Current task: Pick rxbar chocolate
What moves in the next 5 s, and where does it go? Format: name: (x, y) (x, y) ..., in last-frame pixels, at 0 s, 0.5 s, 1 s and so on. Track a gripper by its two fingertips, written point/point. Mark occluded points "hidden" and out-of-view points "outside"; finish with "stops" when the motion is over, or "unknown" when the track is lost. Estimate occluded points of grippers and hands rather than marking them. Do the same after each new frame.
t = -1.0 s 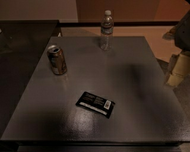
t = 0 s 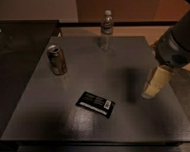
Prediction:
black rxbar chocolate bar: (96, 104) (96, 104) (96, 104) (96, 104) (96, 104) (96, 104) (96, 104) (97, 103) (98, 101) (97, 96) (99, 88)
robot gripper: (145, 96)/(151, 47) (131, 102)/(140, 55) (117, 109)/(129, 64) (106, 115)/(118, 70) (97, 120)/(110, 75) (92, 123)/(104, 80) (89, 122)/(99, 84) (90, 113)/(96, 88) (90, 105)/(93, 92) (89, 100)/(93, 87) (90, 92)/(94, 79)

